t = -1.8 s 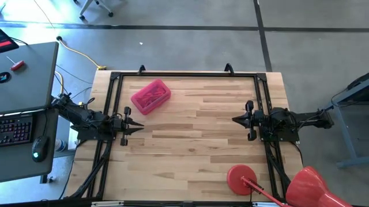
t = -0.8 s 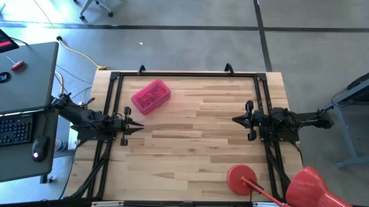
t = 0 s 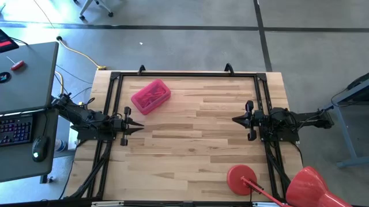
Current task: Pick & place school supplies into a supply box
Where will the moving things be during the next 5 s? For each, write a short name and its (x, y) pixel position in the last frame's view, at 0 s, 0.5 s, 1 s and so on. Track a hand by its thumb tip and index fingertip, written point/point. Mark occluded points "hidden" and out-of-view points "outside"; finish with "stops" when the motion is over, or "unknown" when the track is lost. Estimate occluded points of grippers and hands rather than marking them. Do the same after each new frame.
gloved human hand: outside outside outside (1, 185)/(8, 170) (19, 156)/(28, 146) (29, 147)/(37, 139) (31, 149)/(40, 141) stops

